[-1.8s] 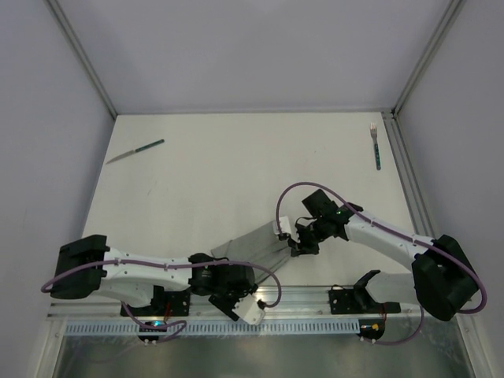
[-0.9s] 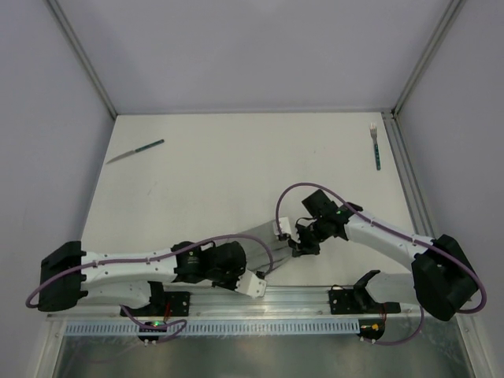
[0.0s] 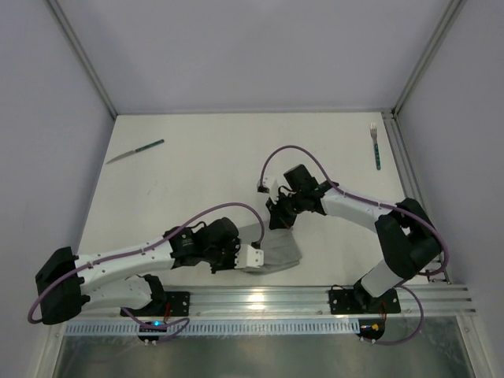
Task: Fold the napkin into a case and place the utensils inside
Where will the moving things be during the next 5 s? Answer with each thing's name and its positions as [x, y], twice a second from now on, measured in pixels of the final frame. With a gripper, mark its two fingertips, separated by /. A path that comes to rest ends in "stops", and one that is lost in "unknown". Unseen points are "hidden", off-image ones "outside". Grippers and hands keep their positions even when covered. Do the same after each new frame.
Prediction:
grey cloth napkin: [267, 248] [269, 245] [259, 237] [251, 229] [250, 226] [251, 226] [252, 225] [252, 225] [251, 225] [252, 226] [255, 231]
robot's left gripper: [234, 264]/[234, 264] [233, 255]/[233, 255] [224, 225]/[224, 225] [224, 212]/[224, 212] [228, 207]/[228, 207] [231, 200]/[231, 200] [233, 201]/[233, 201] [232, 201]/[232, 201] [231, 202]/[231, 202] [222, 189]/[229, 193] [236, 198]/[244, 206]
robot's right gripper: [270, 227]/[270, 227] [270, 228]/[270, 228] [269, 230]/[269, 230] [268, 231]/[268, 231] [267, 233]/[267, 233] [268, 227]/[273, 225] [244, 209]/[254, 203] [239, 220]/[250, 214] [245, 225]/[245, 225] [247, 229]/[247, 229] [250, 234]/[250, 234]

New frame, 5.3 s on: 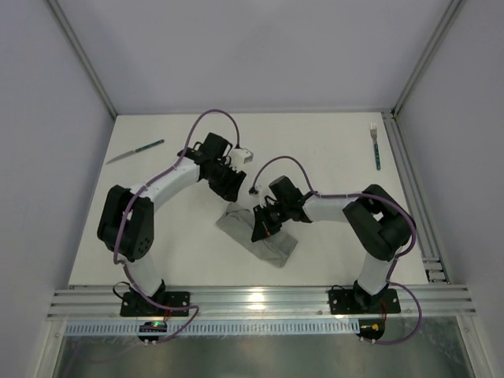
grey cloth napkin: [257, 235] [258, 239] [259, 238] [261, 237] [263, 230] [261, 224] [260, 224] [262, 221] [261, 218] stops
robot's left gripper: [229, 195]/[237, 201] [234, 210]/[242, 218] [234, 208]/[241, 216] [236, 211]/[236, 211] [232, 214]/[232, 214] [234, 214]/[234, 214] [230, 214]/[230, 214] [230, 213]/[230, 213] [230, 212]/[230, 212] [231, 214]/[231, 214] [229, 200]/[236, 207]
robot's right gripper: [253, 240]/[253, 240] [254, 243]/[254, 243] [256, 241]/[256, 241] [258, 240]/[258, 240] [264, 233]/[264, 233] [252, 220]/[259, 219] [253, 223]/[253, 223] [258, 219]/[258, 219] [256, 213]/[256, 213] stops

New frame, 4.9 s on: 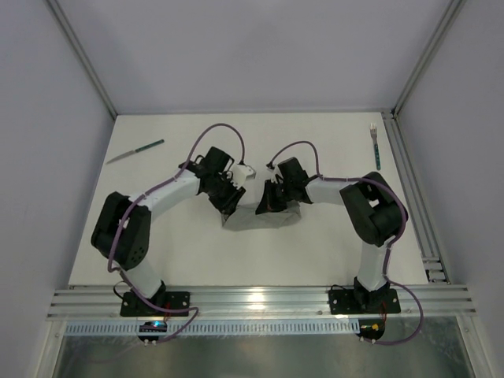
grey cloth napkin: [261, 216] [261, 216] [262, 215] [262, 215] [261, 215] [261, 215] [261, 216] [263, 219] [266, 221] [268, 224] [269, 224]
robot's left gripper: [229, 208]/[233, 214] [232, 208]/[240, 216] [237, 216]/[237, 216] [236, 213]/[236, 213] [236, 212]/[236, 212] [236, 211]/[236, 211] [234, 210]/[236, 211] [224, 192]/[227, 194] [229, 211]/[231, 212] [232, 217]/[239, 224] [237, 220]/[237, 220]
robot's right gripper: [258, 213]/[258, 213] [257, 213]/[257, 213] [254, 211]/[260, 210] [247, 212]/[253, 202] [239, 208]/[243, 196] [238, 211]/[244, 202] [240, 211]/[240, 211] [243, 215]/[243, 215] [247, 218]/[247, 218] stops

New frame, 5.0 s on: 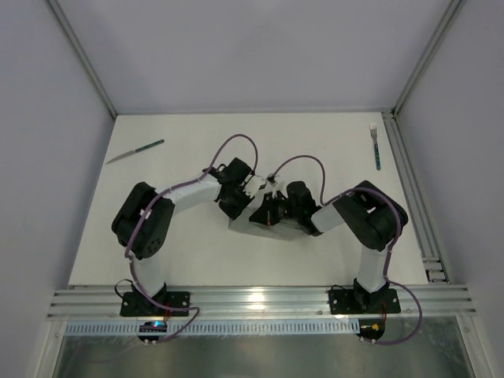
grey cloth napkin: [269, 224] [268, 219] [267, 216] [266, 215] [266, 214] [265, 213] [265, 213] [265, 214] [263, 215] [258, 213] [255, 213]
robot's left gripper: [236, 219]/[236, 219] [233, 209]/[233, 209] [235, 209]/[235, 209] [229, 204]/[235, 208] [233, 210]/[233, 210] [235, 202]/[235, 202] [233, 204]/[233, 204] [233, 205]/[233, 205] [232, 205]/[232, 205] [230, 204]/[230, 204] [228, 203]/[228, 203]
robot's right gripper: [250, 218]/[250, 218] [250, 215]/[250, 215] [247, 206]/[247, 205] [248, 207]/[248, 207] [248, 207]/[248, 207] [247, 207]/[249, 206] [248, 201]/[255, 198] [248, 196]/[249, 196] [237, 206]/[237, 206] [232, 206]/[232, 206] [228, 205]/[228, 205]

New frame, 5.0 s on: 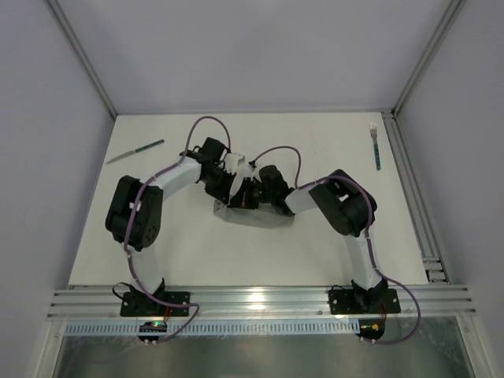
robot's left gripper: [228, 203]/[228, 203] [225, 200]/[230, 203] [222, 203]/[222, 203] [222, 202]/[222, 202] [219, 199]/[221, 200] [222, 198]/[222, 198] stops
robot's right gripper: [228, 205]/[228, 205] [228, 206]/[228, 206] [229, 205]/[229, 205] [227, 202]/[227, 202] [224, 202]/[224, 202] [225, 202]/[225, 202] [223, 201]/[225, 201] [234, 201]/[238, 201] [243, 198]/[250, 195] [242, 206]/[246, 204] [241, 202]/[241, 202]

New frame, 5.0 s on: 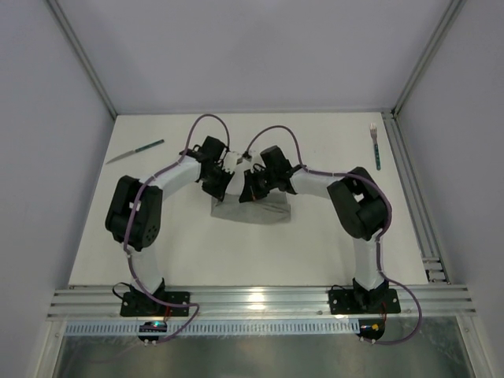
robot's left gripper: [224, 200]/[224, 200] [223, 201]/[223, 201] [221, 197]/[229, 202] [222, 197]/[226, 200] [225, 197]/[225, 197] [225, 198]/[225, 198] [223, 200]/[223, 200] [222, 200]/[222, 200] [221, 202]/[221, 202] [227, 192]/[233, 198] [263, 204]/[265, 220]
robot's right gripper: [240, 201]/[240, 201] [235, 199]/[235, 199] [237, 201]/[237, 201] [234, 199]/[234, 199] [256, 181]/[262, 180] [271, 189]/[279, 190] [272, 190]/[277, 191] [280, 191]/[287, 192] [275, 198]/[276, 198] stops

